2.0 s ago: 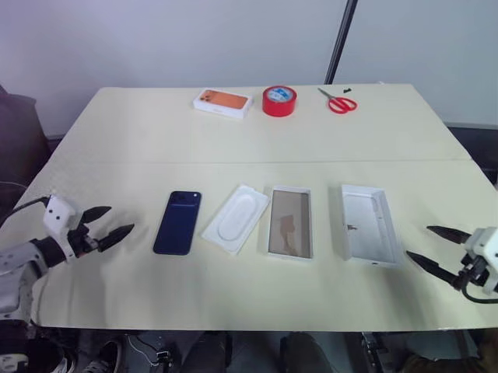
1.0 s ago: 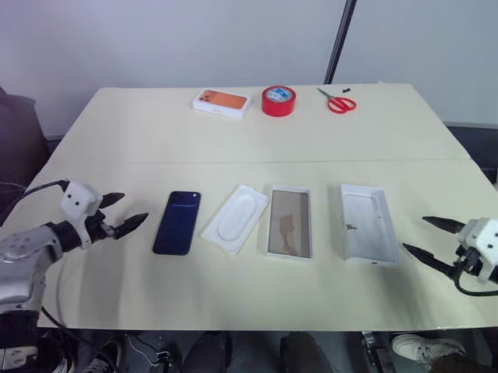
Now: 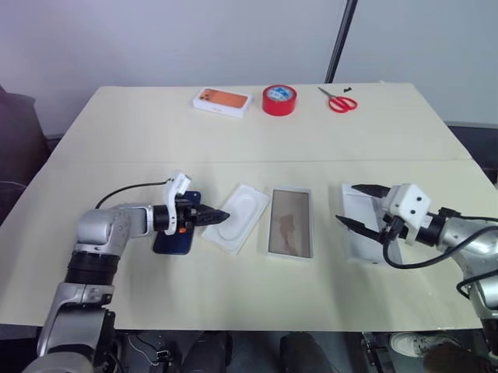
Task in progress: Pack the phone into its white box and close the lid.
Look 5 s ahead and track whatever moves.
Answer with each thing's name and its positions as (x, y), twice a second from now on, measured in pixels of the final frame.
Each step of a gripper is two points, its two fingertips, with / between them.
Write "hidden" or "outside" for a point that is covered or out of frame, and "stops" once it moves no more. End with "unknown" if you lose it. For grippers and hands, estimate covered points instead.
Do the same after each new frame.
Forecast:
white moulded insert tray: (236, 218) (237, 218) (233, 199) (233, 183) (241, 178) (253, 178) (258, 186) (267, 197) stops
white box base with brown interior: (290, 223) (290, 223) (291, 223) (290, 220) (280, 206) (272, 202) (270, 201) stops
left gripper: (218, 212)/(230, 215) (219, 218)/(226, 217) (217, 203)/(222, 200) (217, 189)/(221, 185) (224, 186)/(229, 182) (236, 187)/(240, 183) (241, 194)/(245, 190) (246, 196)/(251, 191) (222, 194)/(229, 189) (195, 188)/(204, 188) (188, 185)/(198, 186)
right gripper: (351, 186)/(335, 215) (350, 186)/(334, 215) (316, 211)/(307, 243) (288, 231)/(284, 263) (277, 233)/(275, 243) (274, 211)/(271, 240) (312, 194)/(303, 227) (305, 168)/(289, 198) (279, 178)/(270, 193) (265, 197)/(262, 202) (274, 204)/(272, 207)

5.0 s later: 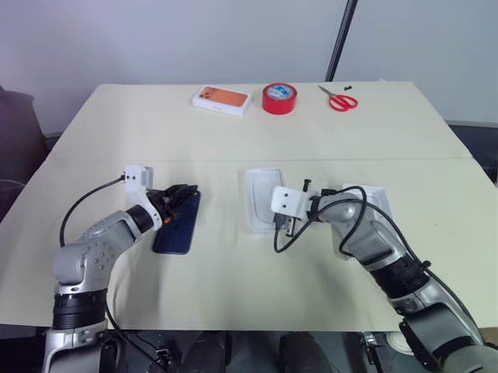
dark blue phone: (177, 222) (175, 222) (171, 223) (167, 226) (167, 226) (172, 227) (179, 227) (182, 222) (180, 223) (170, 215) (174, 210)
white moulded insert tray: (266, 200) (264, 200) (261, 198) (258, 200) (258, 200) (258, 200) (260, 201) (263, 202) (260, 201) stops
white box base with brown interior: (267, 201) (265, 201) (261, 200) (258, 201) (258, 201) (258, 202) (260, 203) (263, 204) (260, 203) stops
white box lid with blue phone picture: (370, 224) (368, 222) (363, 221) (359, 219) (359, 219) (359, 220) (362, 221) (366, 224) (362, 221) (355, 219) (358, 220)
left gripper: (188, 185)/(198, 186) (174, 191)/(185, 193) (152, 210)/(158, 207) (156, 228)/(167, 223) (167, 231)/(181, 227) (162, 232)/(171, 228) (163, 232)/(167, 229) (175, 234)/(184, 228) (181, 235)/(187, 230) (176, 228)/(180, 224) (181, 220)/(185, 216)
right gripper: (274, 204)/(272, 207) (254, 185)/(251, 189) (214, 204)/(212, 207) (189, 220)/(188, 223) (186, 221)/(184, 224) (189, 220)/(188, 223) (195, 220)/(194, 223) (199, 219)/(198, 222) (197, 220)/(195, 223) (198, 210)/(197, 213) (210, 203)/(207, 209)

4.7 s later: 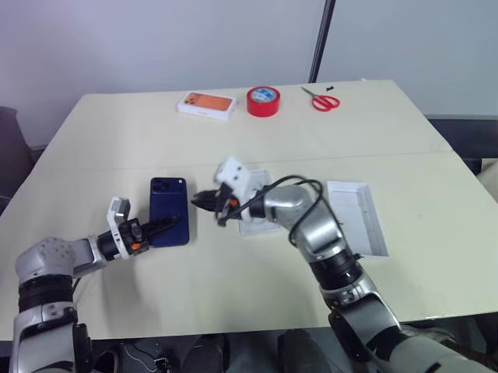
dark blue phone: (169, 212) (178, 208) (187, 204) (201, 198) (222, 199) (233, 202) (241, 203) (243, 204) stops
white moulded insert tray: (257, 201) (259, 201) (260, 200) (251, 205) (238, 207) stops
white box base with brown interior: (257, 203) (259, 202) (260, 202) (251, 207) (238, 209) stops
left gripper: (176, 223)/(180, 219) (185, 219)/(189, 215) (194, 214)/(198, 210) (207, 210)/(211, 206) (225, 211)/(229, 207) (236, 209)/(241, 205) (242, 208)/(248, 203) (240, 211)/(247, 206) (233, 215)/(242, 210) (227, 214)/(238, 209) (216, 209)/(227, 203)
right gripper: (194, 196)/(191, 202) (221, 208)/(218, 213) (248, 220)/(246, 225) (253, 235)/(252, 238) (243, 233)/(242, 240) (265, 217)/(261, 234) (276, 206)/(270, 228) (273, 203)/(267, 225) stops

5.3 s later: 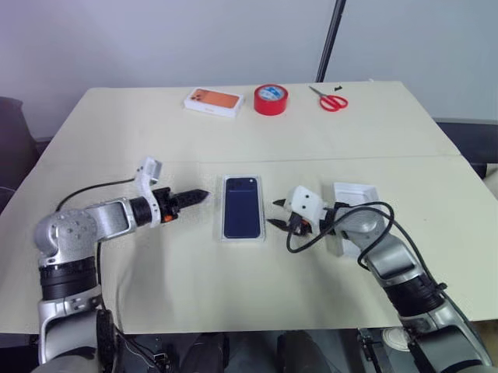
dark blue phone: (242, 207) (257, 210) (276, 213) (300, 219) (302, 219) (300, 219) (302, 219) (301, 219) (295, 218) (294, 218) (290, 216)
white moulded insert tray: (242, 207) (257, 210) (276, 213) (300, 219) (302, 219) (300, 219) (302, 219) (301, 219) (296, 218) (295, 218) (290, 216)
white box base with brown interior: (242, 208) (257, 211) (276, 215) (300, 220) (302, 221) (300, 220) (302, 221) (301, 220) (296, 219) (295, 218) (290, 217)
white box lid with blue phone picture: (363, 221) (367, 223) (372, 226) (379, 228) (379, 227) (379, 224) (381, 225) (376, 221) (363, 193) (288, 159) (253, 188)
left gripper: (200, 199)/(209, 193) (216, 206)/(221, 203) (248, 217)/(252, 216) (275, 222)/(278, 223) (275, 223)/(279, 224) (243, 195)/(250, 200) (226, 190)/(230, 211) (224, 203)/(227, 226) (224, 205)/(228, 230) (228, 196)/(233, 219) (230, 192)/(237, 212)
right gripper: (272, 202)/(266, 220) (285, 206)/(283, 212) (298, 212)/(297, 215) (322, 221)/(321, 224) (324, 221)/(323, 224) (342, 210)/(335, 221) (354, 214)/(339, 228) (362, 224)/(349, 234) (350, 200)/(341, 204) (286, 172)/(280, 169) (255, 198)/(249, 193)

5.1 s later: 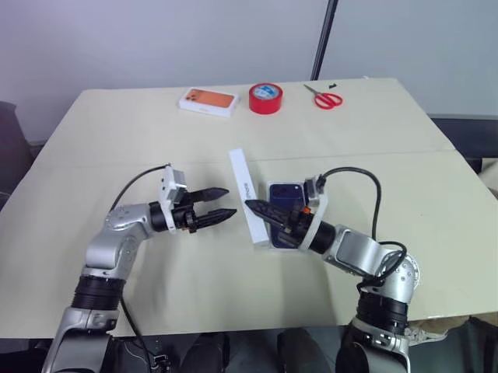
white box lid with blue phone picture: (249, 197) (260, 203) (282, 214) (286, 214) (291, 214) (296, 214) (297, 214) (298, 215) (298, 216) (296, 218) (295, 219)
left gripper: (230, 191)/(237, 211) (251, 207)/(253, 209) (274, 203)/(277, 204) (262, 213)/(265, 215) (264, 214)/(267, 216) (268, 210)/(271, 212) (269, 209)/(272, 211) (271, 206)/(274, 209) (272, 203)/(276, 206) (273, 201)/(278, 205) (274, 199)/(279, 204)
right gripper: (251, 206)/(244, 201) (262, 203)/(255, 196) (325, 189)/(320, 183) (313, 200)/(309, 200) (314, 203)/(312, 205) (318, 206)/(317, 209) (321, 210)/(319, 213) (322, 210)/(320, 213) (317, 212)/(315, 216) (309, 215)/(305, 221) (301, 218)/(295, 225)

